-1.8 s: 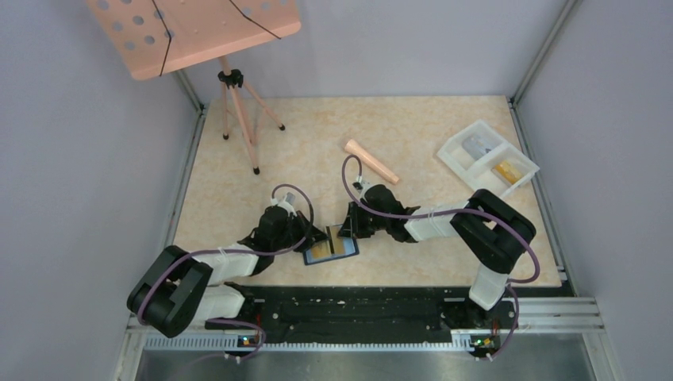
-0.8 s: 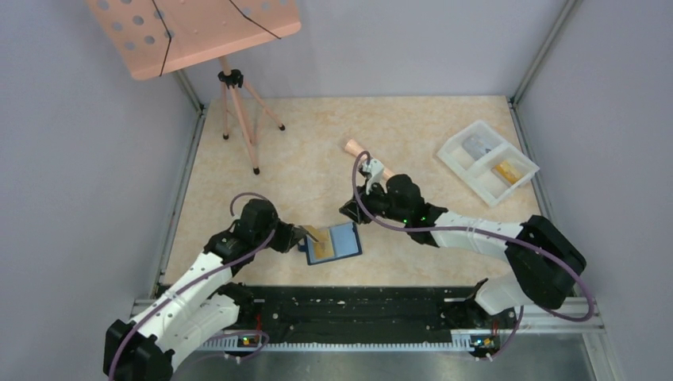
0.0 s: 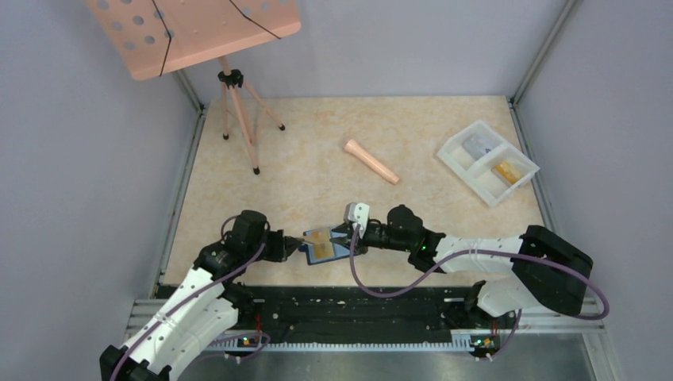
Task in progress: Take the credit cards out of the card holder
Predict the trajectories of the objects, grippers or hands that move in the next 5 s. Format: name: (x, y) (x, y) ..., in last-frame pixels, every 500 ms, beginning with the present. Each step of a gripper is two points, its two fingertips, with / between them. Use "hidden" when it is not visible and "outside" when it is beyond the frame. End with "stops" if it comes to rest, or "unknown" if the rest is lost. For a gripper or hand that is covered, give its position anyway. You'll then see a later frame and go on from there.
gold card with black stripe: (313, 241) (314, 241) (318, 243) (344, 220) (398, 167) (468, 161) (502, 167) stops
robot's left gripper: (301, 240)/(301, 240) (301, 241)/(301, 241) (301, 239)/(301, 239) (293, 241)/(302, 214) (265, 223)/(284, 204) (250, 211)/(281, 205) stops
robot's right gripper: (330, 237)/(332, 230) (316, 245)/(317, 237) (313, 241)/(313, 241) (323, 217)/(323, 217) (399, 162)/(399, 162) (488, 156)/(488, 156) (508, 167)/(508, 167) (511, 169)/(511, 169) stops

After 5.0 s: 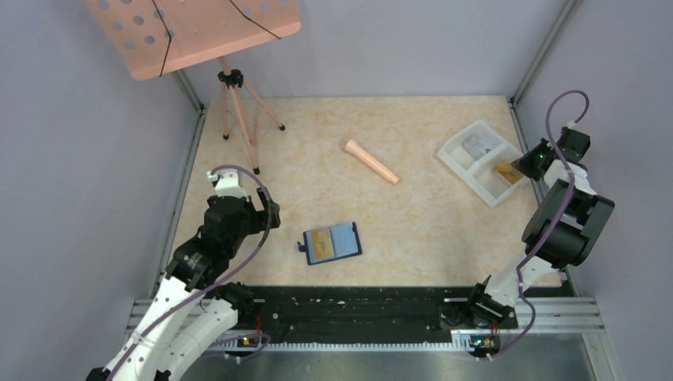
robot's right gripper: (513, 164)/(513, 164) (517, 164)/(517, 164) (518, 165)/(519, 166) (521, 161)/(522, 162) (521, 159)/(522, 161) (506, 160)/(507, 160) (498, 173)/(499, 174) (495, 175)/(496, 176) (497, 174)/(498, 174) stops

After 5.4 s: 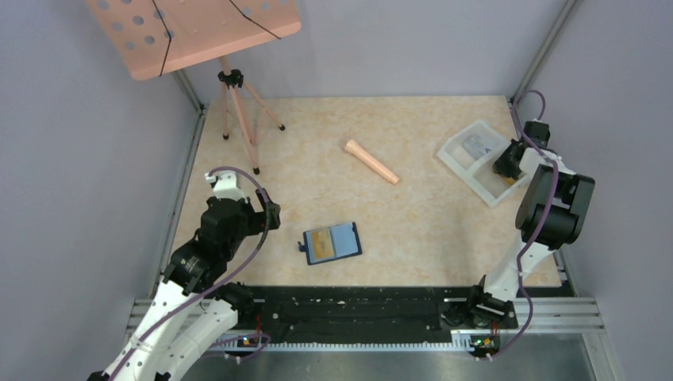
gold credit card: (322, 244) (322, 244) (322, 244) (322, 244) (322, 244) (322, 244) (324, 244) (328, 244) (328, 245) (332, 244) (339, 243)
robot's left gripper: (246, 211)/(277, 206) (246, 211)/(277, 206) (246, 211)/(277, 206) (251, 213)/(281, 207) (282, 233)/(306, 228) (296, 248)/(314, 243) (303, 249)/(309, 247) (305, 249)/(306, 248) stops
robot's right gripper: (494, 172)/(494, 172) (492, 173)/(493, 174) (498, 172)/(498, 172) (495, 164)/(495, 164) (448, 157)/(452, 159) (365, 206)/(370, 206) (331, 234)/(335, 234) (334, 241)/(338, 240) (334, 241)/(334, 241) (340, 241)/(340, 241) (350, 236)/(350, 236)

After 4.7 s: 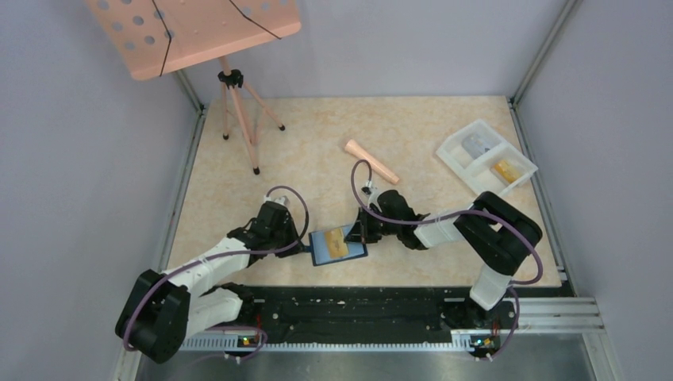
gold credit card: (335, 243) (341, 242) (345, 243) (346, 244) (345, 243) (346, 239) (358, 227) (353, 233) (352, 240) (353, 233) (346, 215)
robot's left gripper: (303, 249)/(304, 249) (298, 250)/(304, 248) (306, 238)/(315, 235) (323, 239)/(329, 237) (333, 243)/(338, 242) (334, 244)/(338, 242) (334, 234)/(339, 234) (330, 228)/(338, 231) (335, 231)/(342, 235) (342, 228)/(342, 228) (333, 213)/(333, 213)
robot's right gripper: (345, 239)/(345, 239) (350, 237)/(350, 237) (355, 241)/(355, 241) (354, 238)/(354, 238) (349, 237)/(350, 237) (351, 239)/(351, 239) (364, 223)/(364, 223) (358, 230)/(358, 230) (356, 236)/(356, 236) (353, 228)/(356, 226) (353, 216)/(356, 216)

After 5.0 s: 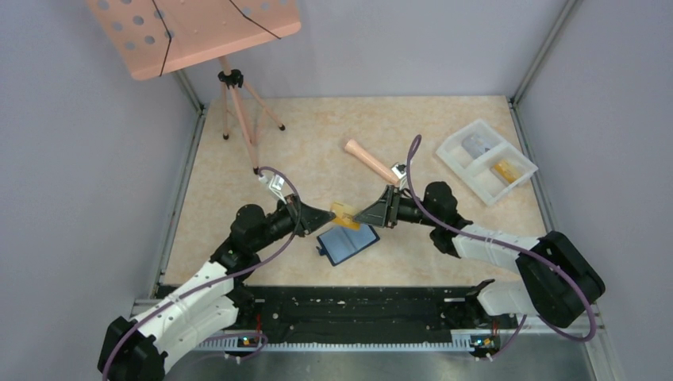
gold credit card: (346, 216) (343, 208) (345, 202) (400, 165) (496, 148) (509, 166) (507, 168) (503, 170) (506, 169) stops
robot's left gripper: (334, 213)/(334, 213) (328, 206)/(328, 206) (317, 212)/(327, 206) (294, 212)/(316, 207) (279, 212)/(308, 216) (273, 210)/(302, 218) (276, 212)/(305, 220) stops
robot's right gripper: (353, 217)/(356, 217) (351, 211)/(352, 211) (355, 207)/(355, 207) (406, 160)/(406, 160) (494, 151)/(494, 152) (512, 165)/(512, 165) (509, 171)/(509, 171) (508, 174)/(508, 174) (510, 170)/(510, 170) stops

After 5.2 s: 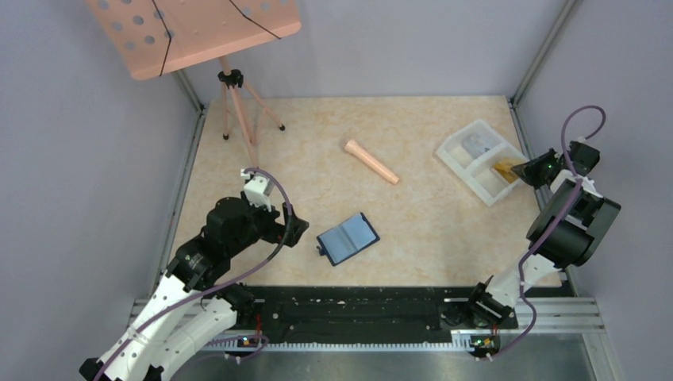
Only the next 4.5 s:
robot's left gripper: (280, 214)/(307, 223) (279, 214)/(307, 223) (279, 214)/(307, 223) (287, 221)/(315, 225) (305, 246)/(328, 243) (312, 248)/(327, 246) (323, 243)/(323, 243) stops
robot's right gripper: (513, 169)/(513, 169) (520, 165)/(521, 166) (515, 162)/(516, 164) (479, 140)/(484, 145) (394, 191)/(403, 192) (363, 214)/(374, 212) (343, 233)/(357, 228) (335, 239)/(350, 233) (333, 243)/(349, 237) (338, 239)/(350, 234)

